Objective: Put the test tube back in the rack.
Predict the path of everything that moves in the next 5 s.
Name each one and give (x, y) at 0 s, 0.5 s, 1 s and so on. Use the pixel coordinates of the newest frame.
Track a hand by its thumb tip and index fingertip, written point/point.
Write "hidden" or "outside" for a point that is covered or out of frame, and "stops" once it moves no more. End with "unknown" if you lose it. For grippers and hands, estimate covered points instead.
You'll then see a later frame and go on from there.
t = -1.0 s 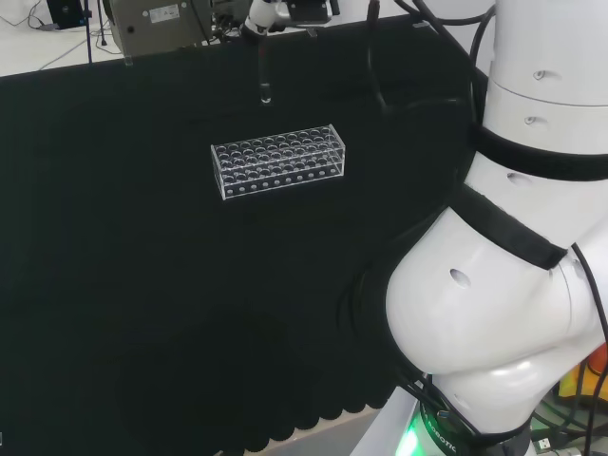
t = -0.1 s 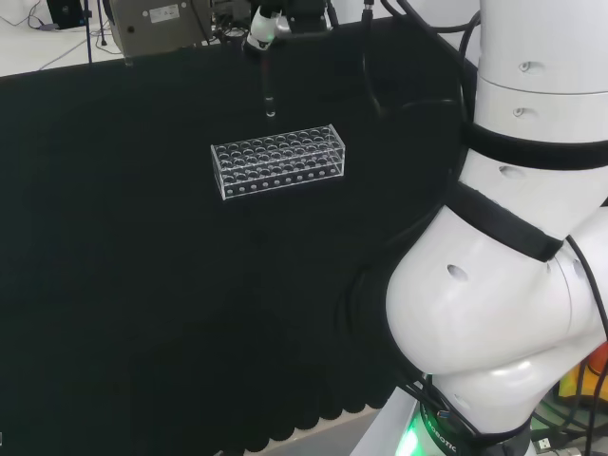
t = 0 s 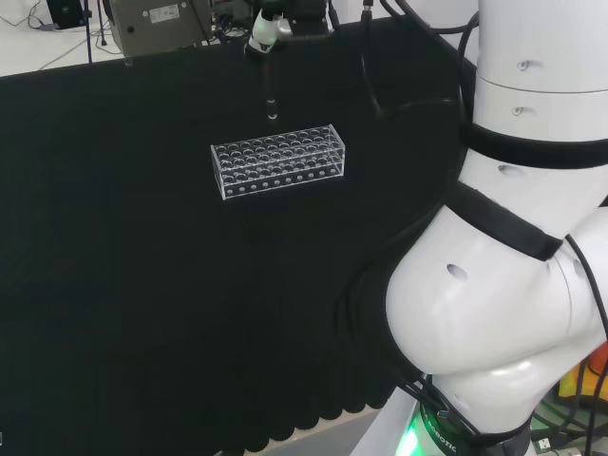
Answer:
clear glass test tube: (269, 85) (271, 95) (271, 103) (270, 112) (271, 118) (272, 121) (274, 121) (275, 126) (277, 130) (276, 133) (274, 137)
five-fingered robot hand: (257, 57)/(271, 51) (258, 66)/(273, 61) (258, 74)/(273, 68) (259, 84)/(273, 78) (260, 91)/(275, 84) (261, 94)/(276, 88) (263, 96)/(277, 89) (265, 101)/(279, 94) (267, 105)/(282, 98) (266, 110)/(280, 103) (263, 116)/(278, 109)

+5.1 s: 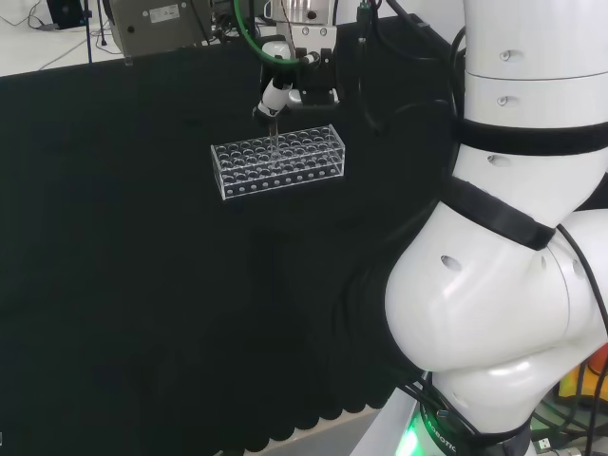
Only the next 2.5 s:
clear glass test tube: (274, 138) (274, 140) (274, 144) (274, 151) (271, 154) (266, 152)
five-fingered robot hand: (262, 117)/(277, 110) (262, 120)/(277, 113) (260, 127)/(277, 119) (259, 136)/(278, 127) (255, 135)/(274, 125) (247, 119)/(263, 107)

